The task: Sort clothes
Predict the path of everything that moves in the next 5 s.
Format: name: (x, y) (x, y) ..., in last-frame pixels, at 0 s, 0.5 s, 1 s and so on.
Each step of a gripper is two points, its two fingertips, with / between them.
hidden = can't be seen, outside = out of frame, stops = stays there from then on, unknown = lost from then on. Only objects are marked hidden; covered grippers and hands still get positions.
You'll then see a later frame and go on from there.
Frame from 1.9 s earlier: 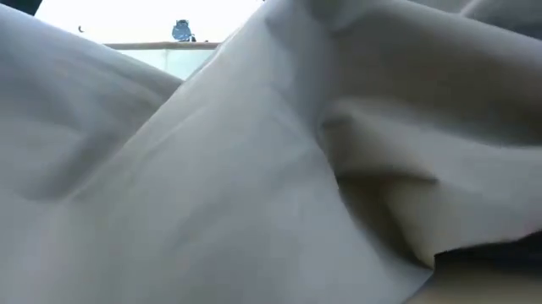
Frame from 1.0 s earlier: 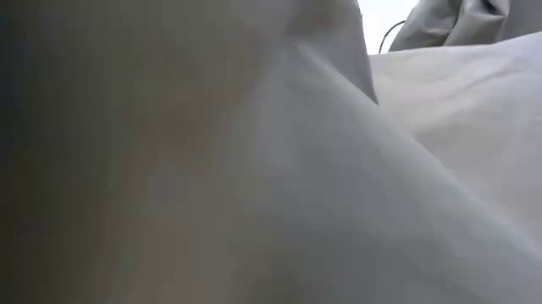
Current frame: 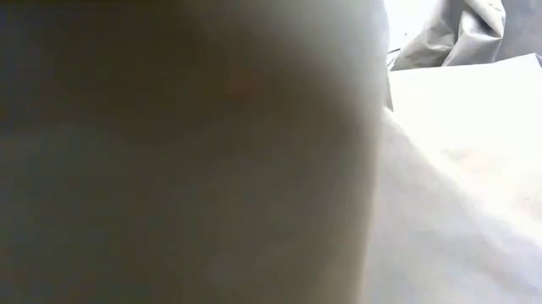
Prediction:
beige and navy jacket: (271, 152) (271, 152) (271, 152) (271, 152) (271, 152) (271, 152) (271, 152) (271, 152) (271, 156) (271, 161) (273, 166)

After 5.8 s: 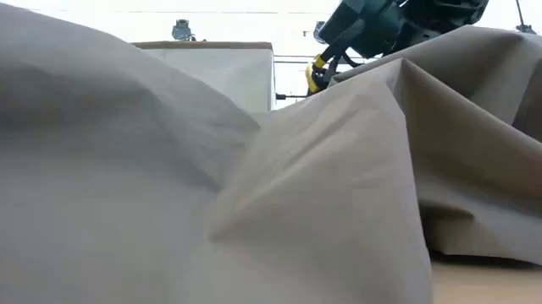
beige and navy jacket: (275, 173) (275, 173) (275, 171) (275, 169) (275, 171) (307, 135) (321, 136) (342, 126) (371, 119) (385, 122) (396, 128)

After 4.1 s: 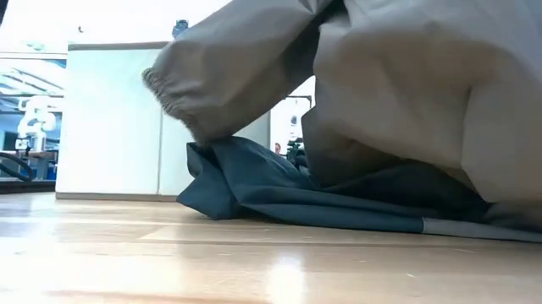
beige and navy jacket: (377, 118) (387, 124) (399, 128) (406, 135) (406, 148) (406, 156) (406, 156) (406, 156) (406, 156) (405, 156) (402, 155)
left gripper: outside outside (360, 59)/(367, 56) outside (400, 118)/(407, 114) (393, 170)/(400, 166) (391, 174)/(398, 169) (389, 176)/(396, 172) (386, 178)/(394, 174) (377, 157)/(385, 153) (362, 120)/(371, 115)
right gripper: outside outside outside outside outside outside outside outside (402, 144)/(415, 144) (422, 149)/(434, 149) (454, 157)/(467, 157)

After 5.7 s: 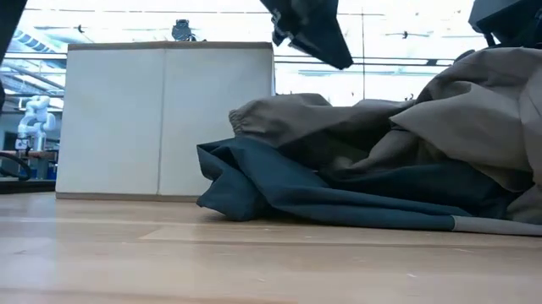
beige and navy jacket: (398, 154) (398, 154) (400, 155) (406, 159) (417, 158) (426, 156) (430, 155) (432, 153) stops
left gripper: (342, 68)/(352, 63) (335, 117)/(343, 113) (326, 128)/(337, 121) (322, 204)/(347, 196) (363, 207)/(379, 201) (395, 208)/(405, 203) (404, 209)/(413, 204) stops
right gripper: (500, 169)/(512, 169) (500, 169)/(512, 169) (500, 169)/(512, 169) (498, 171)/(511, 171) (488, 168)/(503, 168) (483, 165)/(500, 165) (481, 165)/(498, 165) (480, 151)/(497, 151) (466, 139)/(483, 139) (431, 154)/(445, 154) (406, 160)/(415, 160)

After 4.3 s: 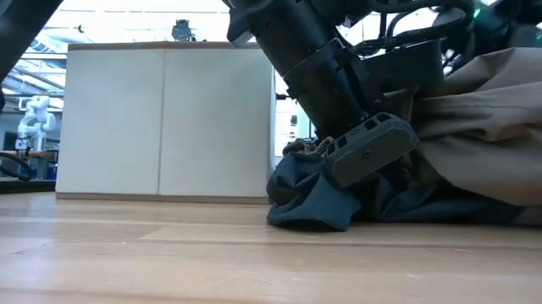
beige and navy jacket: (432, 150) (432, 150) (427, 126) (388, 67) (301, 20) (231, 25) (213, 50) (212, 57) (212, 52) (209, 50) (204, 49)
left gripper: (406, 207)/(415, 202) (408, 207)/(416, 202) (410, 151)/(418, 147) outside outside (191, 30)/(197, 27) (176, 64)/(184, 61) (172, 73)/(182, 69) (179, 54)/(191, 50) (178, 38)/(191, 34) (171, 24)/(183, 20)
right gripper: (440, 152)/(457, 152) (416, 158)/(427, 158) (412, 115)/(420, 115) outside outside (233, 38)/(241, 41) (222, 62)/(231, 65) (217, 75)/(225, 78) stops

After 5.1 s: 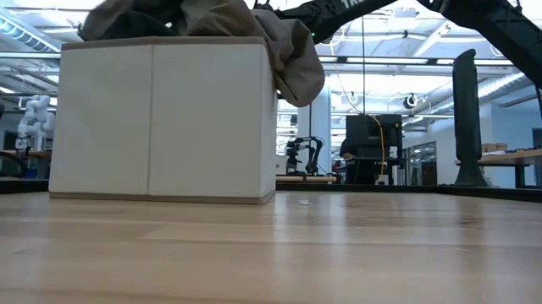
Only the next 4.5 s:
beige and navy jacket: (203, 49) (205, 48) (207, 47) (204, 49) (198, 48) (195, 47) (198, 48) (201, 47) (205, 38) (200, 37)
left gripper: (169, 21)/(182, 17) (157, 36)/(171, 32) (144, 51)/(159, 46) (151, 47)/(164, 43) (158, 41)/(169, 37) (163, 38)/(174, 34) (165, 38)/(175, 34) (169, 36)/(179, 33) outside outside
right gripper: (218, 72)/(227, 75) (218, 72)/(227, 75) (218, 72)/(227, 75) (218, 72)/(227, 75) (218, 72)/(227, 75) (219, 71)/(228, 75) (222, 69)/(231, 73) (229, 60)/(238, 64) outside (218, 55)/(227, 59)

